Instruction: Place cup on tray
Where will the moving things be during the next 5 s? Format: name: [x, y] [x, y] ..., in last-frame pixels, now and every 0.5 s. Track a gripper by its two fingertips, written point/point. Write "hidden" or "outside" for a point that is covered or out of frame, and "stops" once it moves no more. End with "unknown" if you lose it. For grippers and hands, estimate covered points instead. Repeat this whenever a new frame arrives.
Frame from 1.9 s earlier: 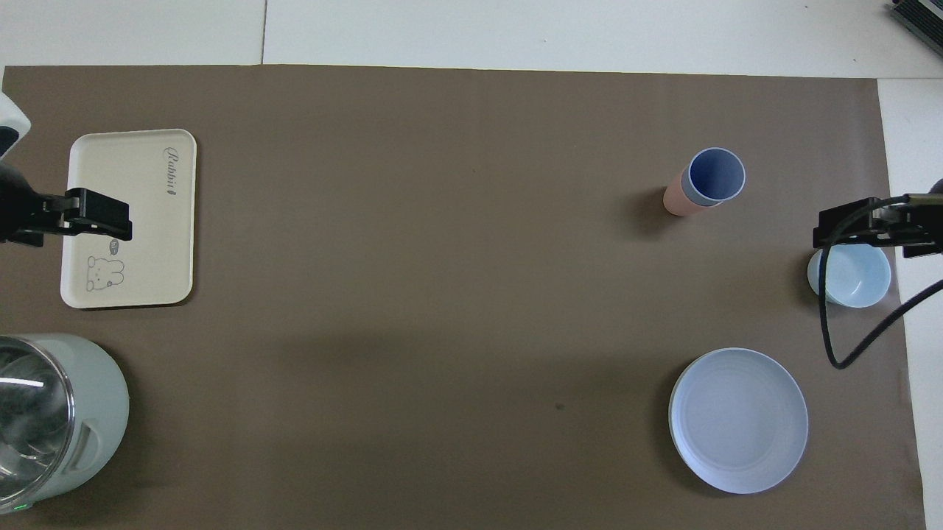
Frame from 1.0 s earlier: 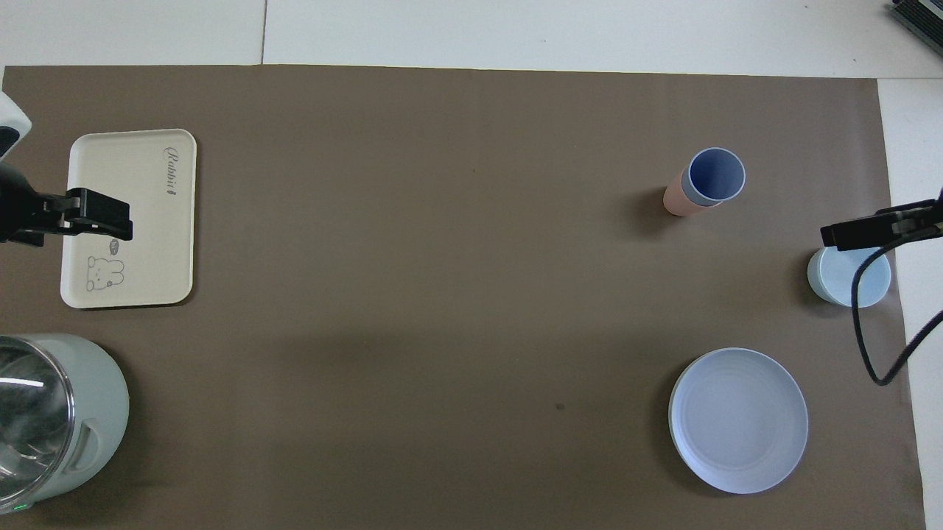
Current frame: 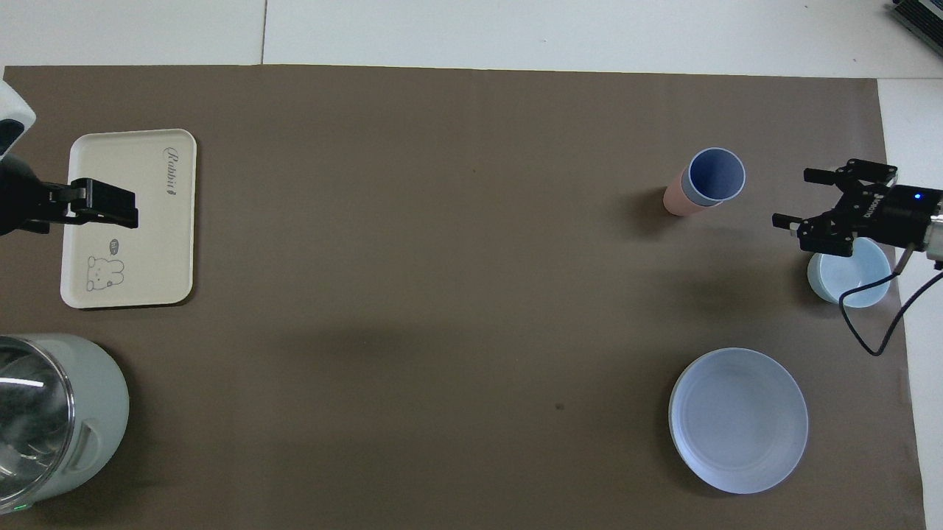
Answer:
blue cup: [701, 184] [701, 184] [700, 182] [696, 177] [691, 180] [693, 176] [701, 163] [671, 153] [619, 162] [573, 176] [559, 173]
pink cup: [693, 190] [693, 190] [691, 189] [686, 187] [682, 187] [683, 182] [693, 172] [671, 163] [627, 171] [589, 184] [585, 189]
robot's left gripper: [128, 218]/[44, 224] [134, 205]/[50, 210] [139, 197]/[55, 202] [142, 192]/[59, 196] [142, 189]/[59, 193] [145, 176]/[62, 184] [216, 148]/[157, 168] [357, 104]/[323, 133] [482, 115]/[446, 142] [532, 140]/[498, 160] [535, 172]/[529, 175]
robot's right gripper: [804, 175]/[774, 217] [753, 178]/[730, 220] [731, 165]/[708, 205] [712, 164]/[689, 204] [695, 164]/[671, 204] [687, 166]/[665, 199] [706, 147]/[684, 183] [682, 146]/[654, 192] [616, 160]/[584, 209] [599, 167]/[569, 219] [600, 165]/[571, 218]

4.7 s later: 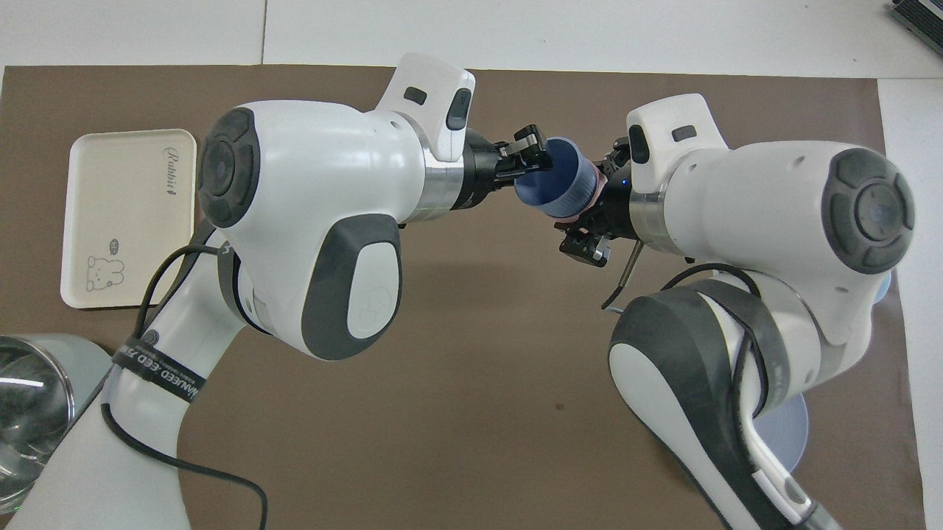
blue cup: [566, 181] [556, 169] [518, 140] [314, 77] [122, 140] [89, 171] [101, 181] stops
pink cup: [585, 190] [585, 189] [588, 186] [629, 154] [707, 143] [730, 161] [718, 168] [710, 177] stops
robot's left gripper: [545, 156]/[515, 172] [534, 173]/[528, 176] [474, 131]/[470, 133] [263, 64]/[259, 67] [71, 134]/[67, 135] [40, 172]/[36, 174] [61, 180]/[58, 181] [68, 171]/[47, 181] [49, 151]/outside [136, 156]/[58, 157] [119, 215]/[34, 217]
robot's right gripper: [593, 169]/[564, 223] [599, 165]/[570, 218] [594, 165]/[565, 218] [642, 137]/[606, 185] [721, 117]/[690, 156] [734, 144]/[712, 175] [723, 150]/[703, 181] [717, 155]/[693, 194] [729, 140]/[703, 181] [781, 118]/[751, 165] [775, 142]/[739, 189]

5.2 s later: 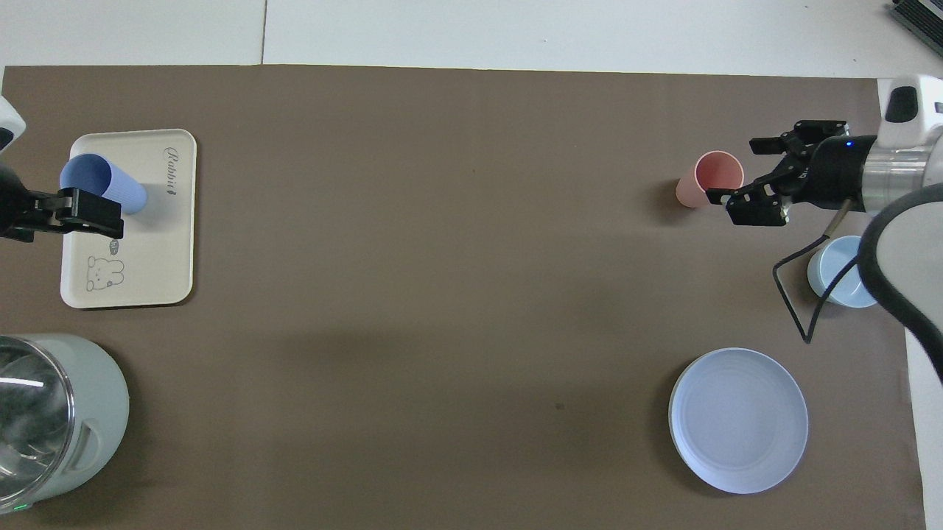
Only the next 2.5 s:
robot's left gripper: [113, 228]/[28, 232] [104, 228]/[23, 237] [105, 228]/[24, 237] [95, 229]/[12, 231] [89, 224]/[2, 228] [85, 220]/outside
robot's right gripper: [751, 147]/[711, 193] [745, 168]/[684, 198] [852, 226]/[770, 231] [901, 253]/[816, 248] [910, 256]/[825, 250] [902, 255]/[817, 254]

